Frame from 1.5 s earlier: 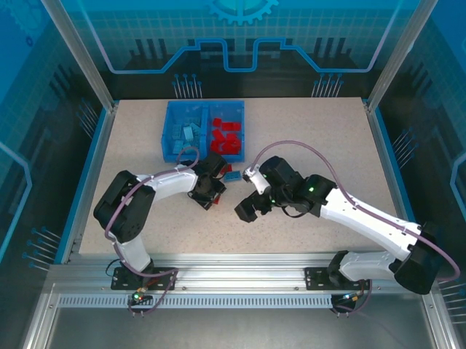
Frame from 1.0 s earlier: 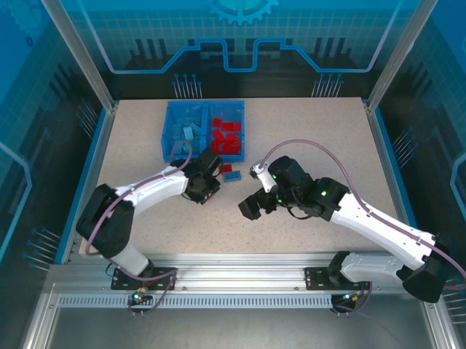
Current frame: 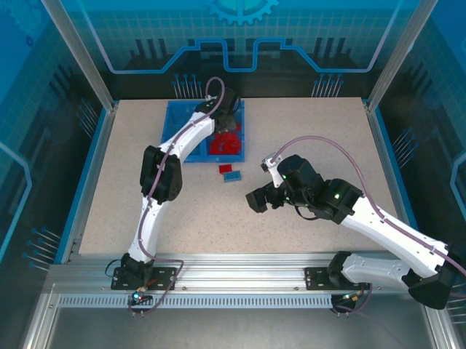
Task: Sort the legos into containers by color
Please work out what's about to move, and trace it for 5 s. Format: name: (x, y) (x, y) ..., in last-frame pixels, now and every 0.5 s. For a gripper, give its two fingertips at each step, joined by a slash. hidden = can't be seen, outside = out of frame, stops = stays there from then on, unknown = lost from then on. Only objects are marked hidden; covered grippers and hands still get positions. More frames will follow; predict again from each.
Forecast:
blue lego brick: (232, 176) (232, 176) hidden hidden hidden hidden hidden hidden hidden hidden (186, 127)
robot's left gripper: (215, 128)/(228, 125) (214, 132)/(230, 128) (214, 180)/(239, 174) (220, 177)/(242, 173) (221, 178)/(236, 176) (213, 155)/(229, 151) (176, 121)/(189, 113) (175, 118)/(189, 108) (158, 117)/(177, 102) (167, 159)/(190, 170) (178, 185)/(197, 204)
robot's right gripper: (251, 195)/(274, 180) (255, 192)/(281, 182) (263, 197)/(289, 190) (269, 197)/(295, 193) (269, 198)/(295, 194) (268, 198)/(293, 193) (267, 198)/(292, 194) (267, 198)/(293, 194) (264, 192)/(290, 188) (233, 184)/(258, 180) (214, 172)/(237, 168)

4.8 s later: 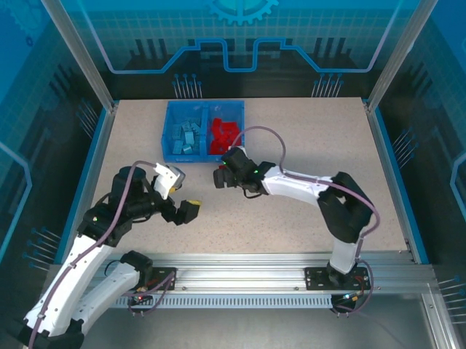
red lego brick: (226, 169) hidden hidden hidden hidden (224, 132) stops
robot's left gripper: (182, 185)/(200, 203) (174, 185)/(195, 202) (172, 184)/(194, 202) (171, 184)/(193, 202) (170, 185)/(191, 202) (168, 184)/(191, 201) (159, 182)/(185, 190) (146, 187)/(173, 186) (143, 182)/(169, 180) (146, 173)/(171, 171) (157, 165)/(179, 166)
robot's right gripper: (220, 176)/(245, 173) (217, 171)/(234, 169) (219, 171)/(229, 171) (218, 156)/(229, 154) (216, 122)/(226, 120) (216, 118)/(231, 114) (264, 140)/(292, 133) (313, 180)/(340, 180) (305, 165)/(331, 164) (302, 161)/(327, 159) (302, 161)/(327, 158)

